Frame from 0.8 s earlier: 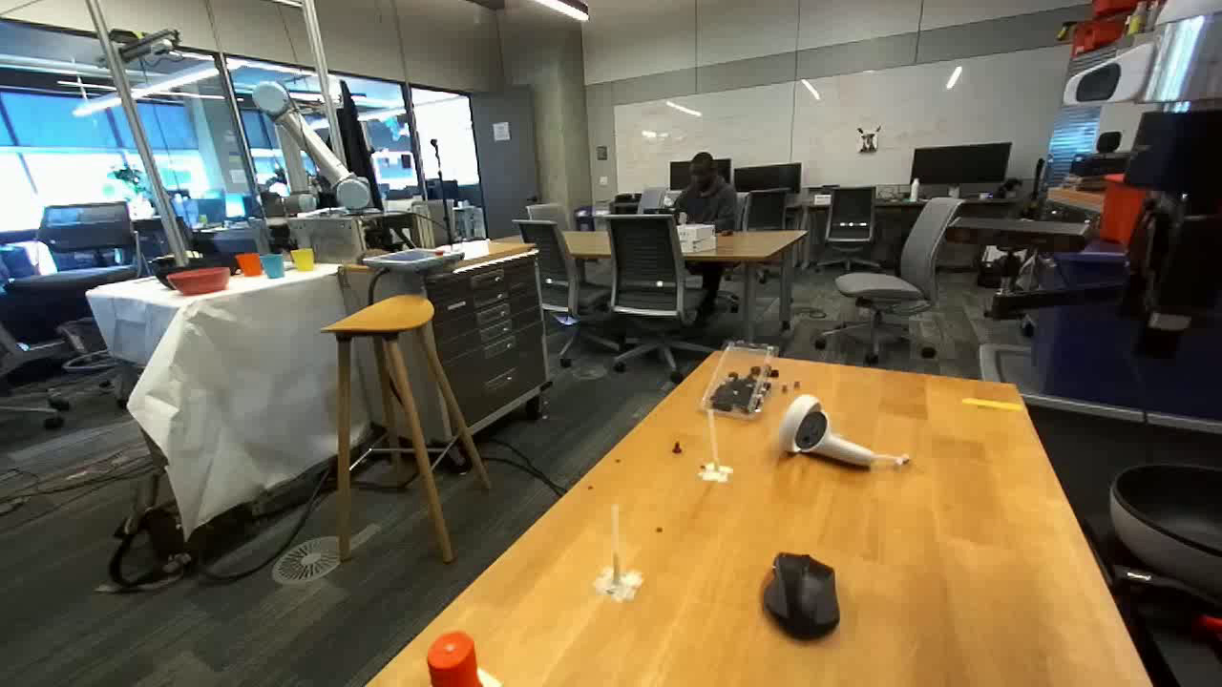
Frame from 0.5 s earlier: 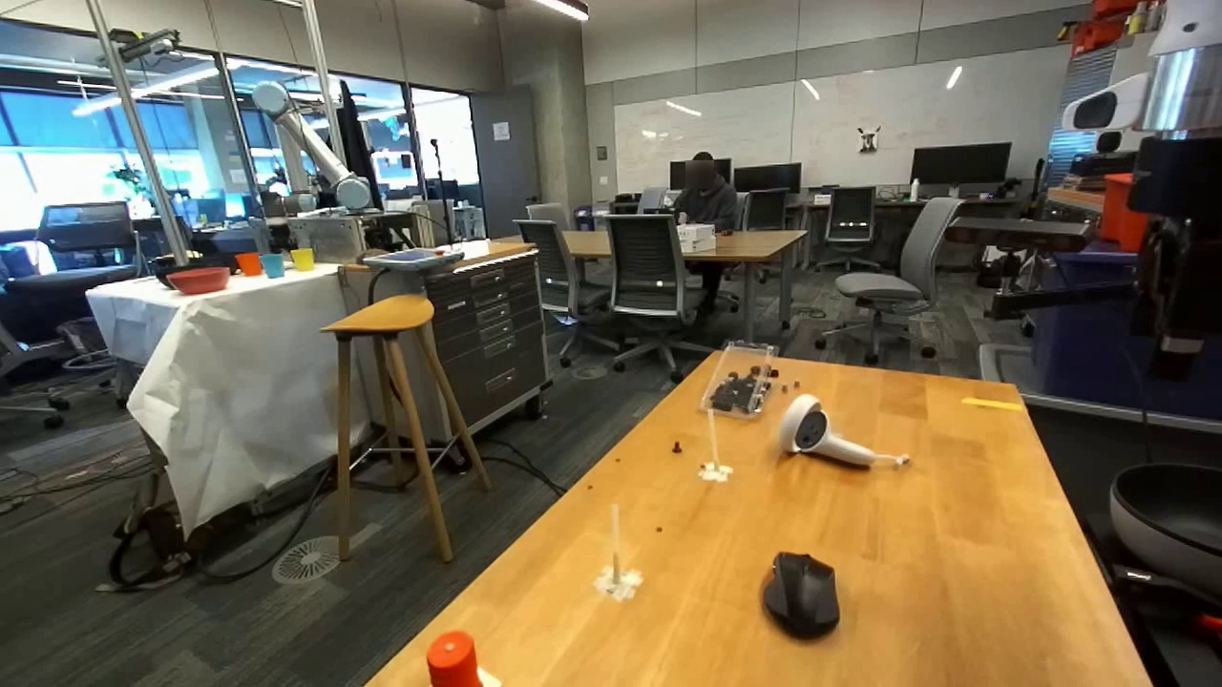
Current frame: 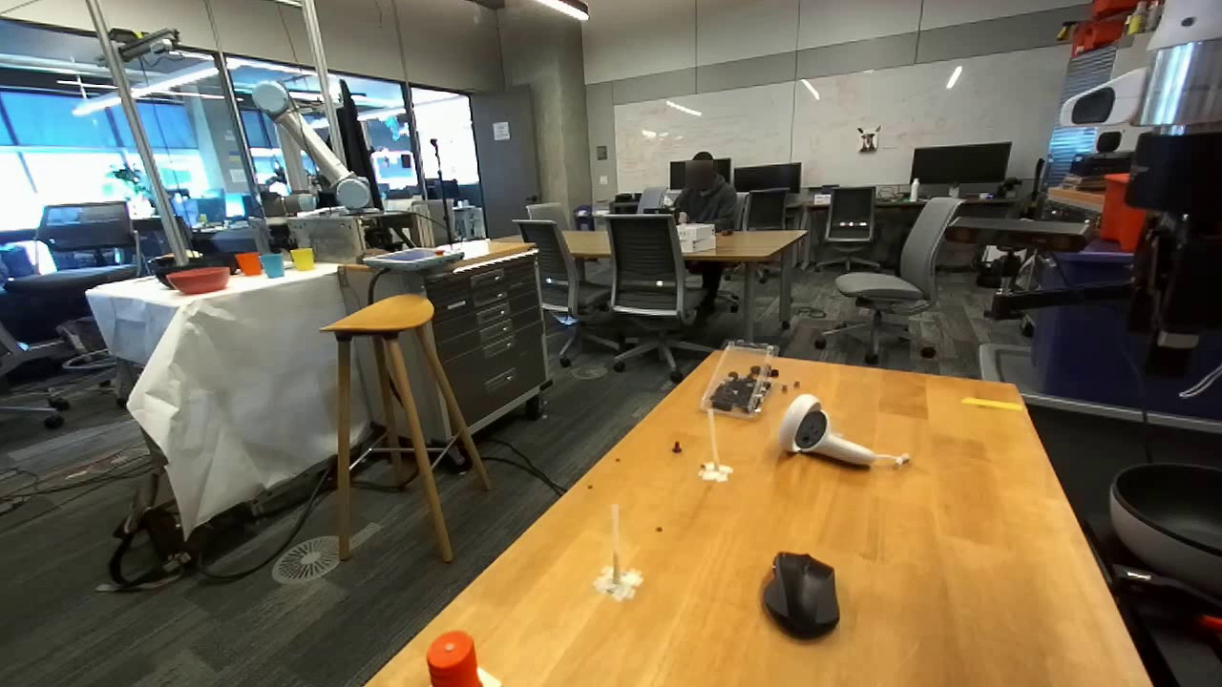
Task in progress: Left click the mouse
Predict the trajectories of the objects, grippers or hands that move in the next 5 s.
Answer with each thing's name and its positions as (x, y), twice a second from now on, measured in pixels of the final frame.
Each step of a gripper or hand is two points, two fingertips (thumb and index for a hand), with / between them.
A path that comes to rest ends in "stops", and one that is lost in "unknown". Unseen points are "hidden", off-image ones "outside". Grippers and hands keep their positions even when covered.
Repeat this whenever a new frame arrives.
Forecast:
human hand: outside (1153, 286)/(1149, 300) (1139, 311)/(1132, 324) (1123, 337)/(1113, 351) (1111, 357)/(1100, 370) outside outside outside outside outside (1140, 250)/(1142, 277)
gripper: (1141, 332)/(1158, 373) (1036, 325)/(1039, 359) (908, 394)/(902, 409) (823, 438)/(823, 438) (795, 481)/(794, 481) (786, 528)/(786, 529) (781, 551)/(781, 551) (783, 556)/(783, 557) (778, 546)/(778, 546) (767, 511)/(767, 512) (811, 467)/(810, 468)

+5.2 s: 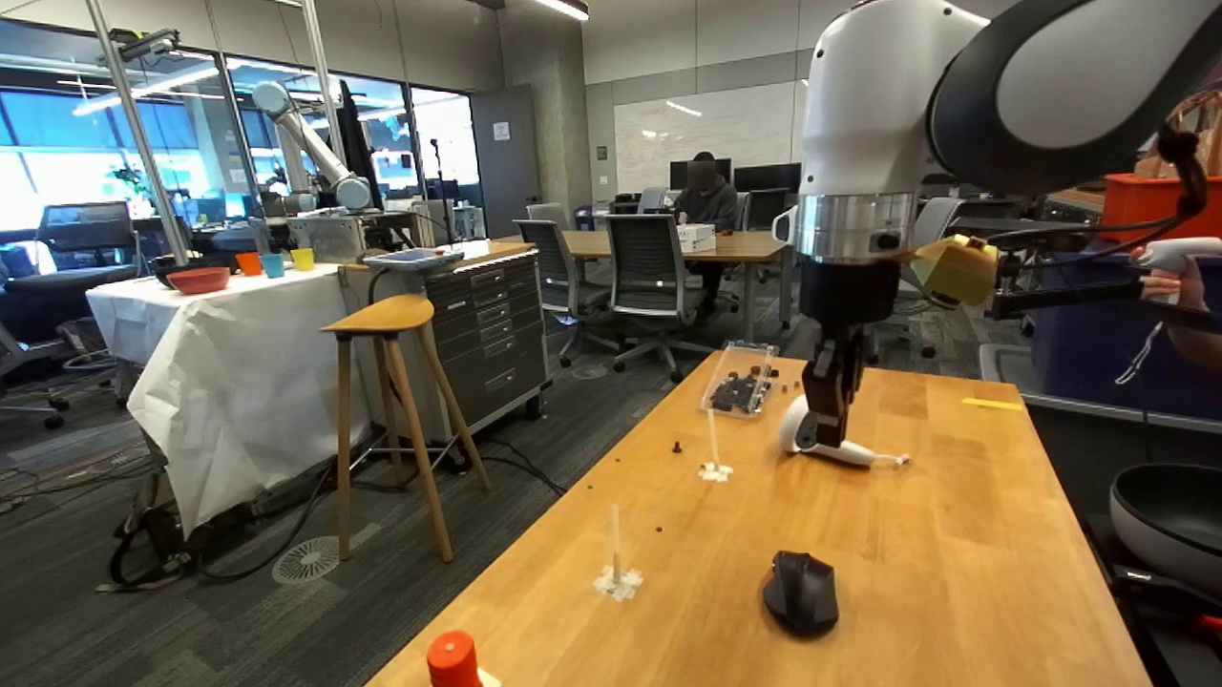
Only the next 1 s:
human hand: (1140, 250)/(1142, 277) (1155, 264)/(1147, 284) (1170, 279)/(1152, 291)
gripper: (830, 440)/(827, 444) (873, 375)/(862, 400) (898, 350)/(888, 385)

